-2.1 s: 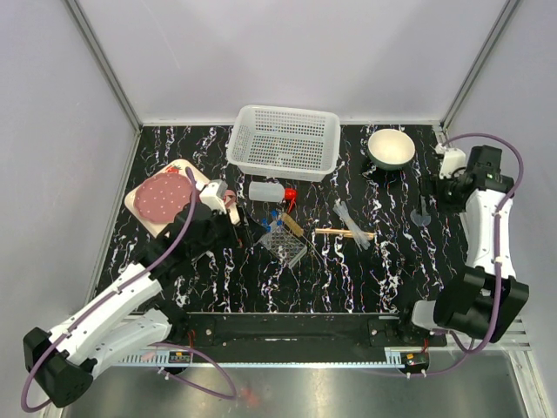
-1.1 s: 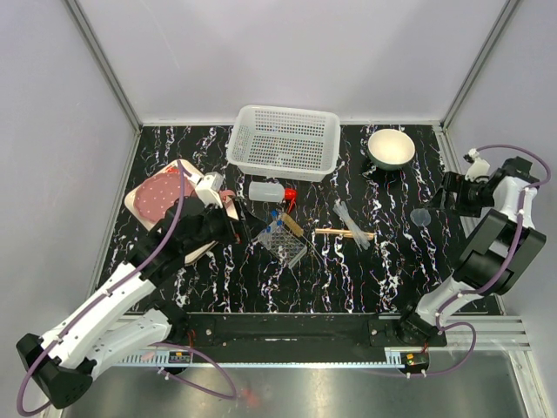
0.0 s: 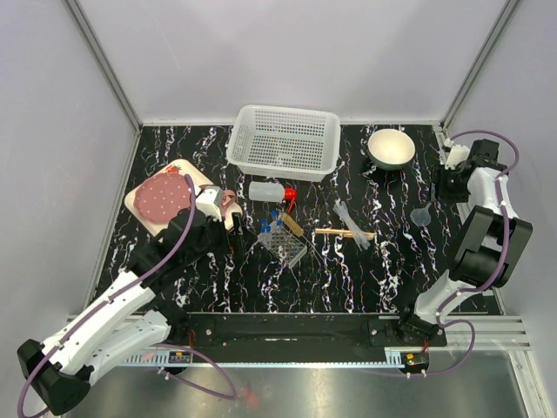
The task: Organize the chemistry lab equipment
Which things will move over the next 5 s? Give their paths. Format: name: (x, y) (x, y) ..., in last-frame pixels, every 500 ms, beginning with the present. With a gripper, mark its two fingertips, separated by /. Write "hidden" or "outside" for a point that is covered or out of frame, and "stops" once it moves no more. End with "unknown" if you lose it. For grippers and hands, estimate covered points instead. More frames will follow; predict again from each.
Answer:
clear plastic funnel: (421, 216) (422, 215) (422, 215) (422, 215) (398, 210) (365, 220) (354, 226) stops
robot's left gripper: (230, 233)/(256, 237) (229, 235)/(255, 238) (229, 235)/(255, 238) (229, 235)/(255, 238) (233, 233)/(257, 237) (266, 236)/(280, 237) (287, 245)/(297, 245) (303, 247)/(314, 247) (310, 247)/(321, 246) (317, 245)/(329, 242) (333, 230)/(344, 228)
robot's right gripper: (427, 201)/(444, 202) (429, 201)/(434, 201) (426, 201)/(432, 201) (429, 203)/(432, 203) (416, 199)/(417, 199) (379, 213)/(379, 213) (373, 218)/(373, 218) stops

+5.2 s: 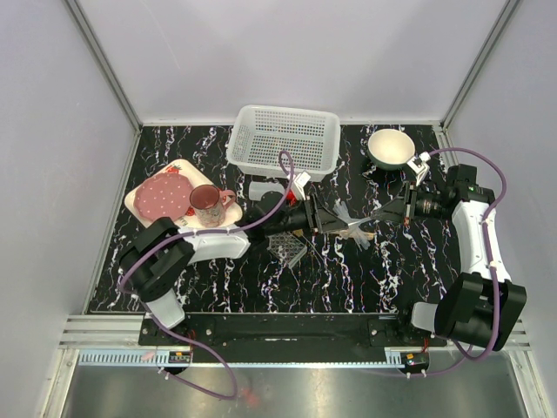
clear plastic funnel: (351, 226) (317, 180) (284, 145) (261, 156) stops
bundle of clear pipettes: (352, 225) (352, 225) (352, 225) (352, 225) (352, 225) (352, 225) (352, 224) (345, 225) (332, 229) stops
robot's left gripper: (344, 226)/(348, 225) (335, 207)/(335, 207) (281, 138)/(281, 137) (259, 150)/(275, 142) (205, 156)/(232, 154) (198, 212)/(225, 212) (206, 228)/(229, 225) (229, 233)/(245, 227) (256, 232)/(267, 226) (302, 226)/(317, 223) (322, 227)/(331, 226)
robot's right gripper: (371, 216)/(371, 216) (368, 216)/(382, 211) (373, 211)/(393, 207) (374, 211)/(394, 206) (368, 220)/(386, 213) (347, 233)/(365, 222) (352, 233)/(364, 227) (356, 230)/(357, 230) (339, 236)/(339, 236) (331, 242)/(332, 242) (333, 241)/(333, 241)

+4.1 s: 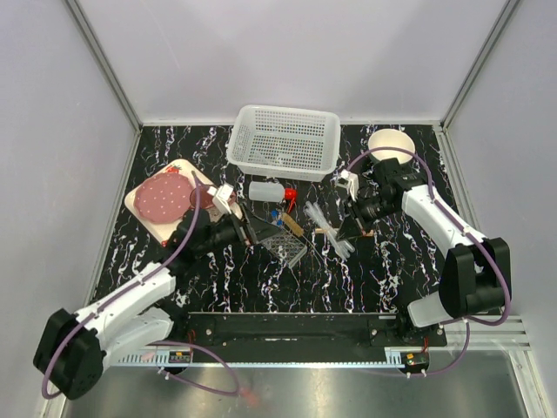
bundle of clear pipettes: (329, 230) (329, 229) (329, 229) (321, 217) (299, 189) (278, 160) (273, 153) stops
robot's left gripper: (270, 234)/(282, 229) (313, 224)/(326, 222) (325, 226)/(329, 225) (314, 211)/(315, 210) (272, 147)/(274, 145) (266, 141)/(271, 131) (247, 140)/(260, 128) (199, 179)/(224, 177) (190, 222)/(215, 221) (200, 231)/(222, 229) (207, 233)/(228, 231)
robot's right gripper: (335, 240)/(335, 239) (331, 242)/(331, 242) (334, 241)/(334, 241) (338, 241)/(342, 232) (345, 239)/(351, 225) (345, 239)/(351, 225) (345, 244)/(352, 227) (350, 257)/(351, 228) (350, 247)/(353, 221) (349, 247)/(352, 223) (350, 241)/(353, 226)

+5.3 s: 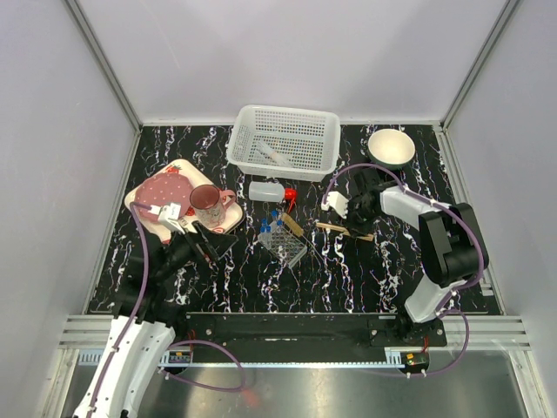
wooden test tube clamp: (345, 232) (339, 225) (337, 226) (334, 228) (332, 230) (315, 221) (292, 193) (282, 162) (280, 153) (277, 144) (280, 142)
robot's left gripper: (220, 238)/(237, 237) (240, 236)/(251, 235) (285, 220)/(303, 208) (299, 213)/(323, 201) (316, 206)/(318, 205) (304, 207)/(306, 206) (274, 171)/(276, 170) (267, 139)/(268, 137) (264, 136)/(265, 134) (262, 126)/(262, 124) (257, 129)/(265, 114)
robot's right gripper: (351, 237)/(352, 233) (345, 232)/(346, 229) (335, 233)/(336, 230) (333, 234)/(334, 231) (333, 236)/(334, 233) (334, 246)/(339, 226) (345, 241)/(350, 217) (345, 242)/(350, 218) (345, 244)/(350, 220) stops

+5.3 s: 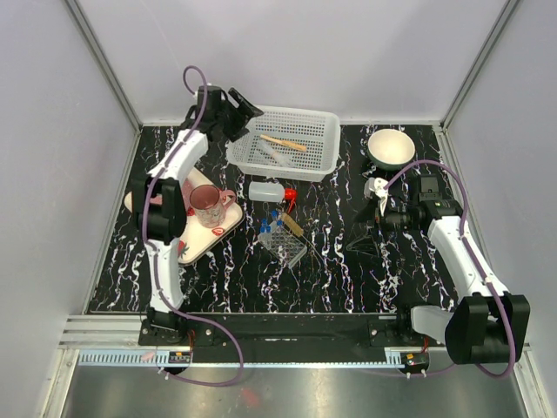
test tube brush with wire handle: (301, 236) (301, 236) (301, 236) (301, 236) (301, 236) (301, 236) (301, 232) (301, 225) (307, 214) (309, 208) (310, 202)
robot's left gripper: (248, 129)/(261, 112) (199, 132)/(225, 122) (180, 184)/(208, 179) (198, 221)/(222, 218) (205, 228)/(227, 227) (208, 227)/(230, 227) (208, 227)/(230, 227) (210, 227)/(231, 227) (226, 230)/(242, 230) (277, 236)/(295, 232) (311, 222)/(324, 219)
robot's right gripper: (346, 247)/(351, 223) (351, 234)/(358, 209) (325, 225)/(330, 203) (299, 221)/(311, 202) (292, 217)/(304, 203) (291, 226)/(300, 218) (294, 232)/(298, 228) (301, 230)/(301, 229) (305, 215)/(306, 215) (307, 208)/(307, 208) (308, 205)/(308, 205)

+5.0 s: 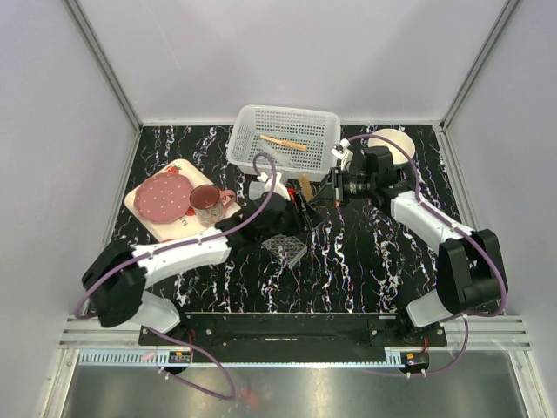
test tube brush with wire handle: (310, 202) (303, 199) (281, 173) (272, 137) (281, 145) stops
robot's left gripper: (310, 221)/(323, 218) (319, 223)/(319, 223) (285, 195)/(285, 195) (282, 145)/(288, 137) (273, 134)/(285, 121) (235, 122)/(261, 119) (248, 166)/(269, 185) (252, 180)/(264, 199) (256, 185)/(266, 204) (261, 184)/(271, 206) (263, 189)/(271, 206)
robot's right gripper: (308, 205)/(308, 205) (307, 206)/(312, 205) (336, 197)/(348, 187) (346, 208)/(359, 198) (348, 209)/(361, 197) (349, 210)/(361, 198) (349, 211)/(361, 198) stops

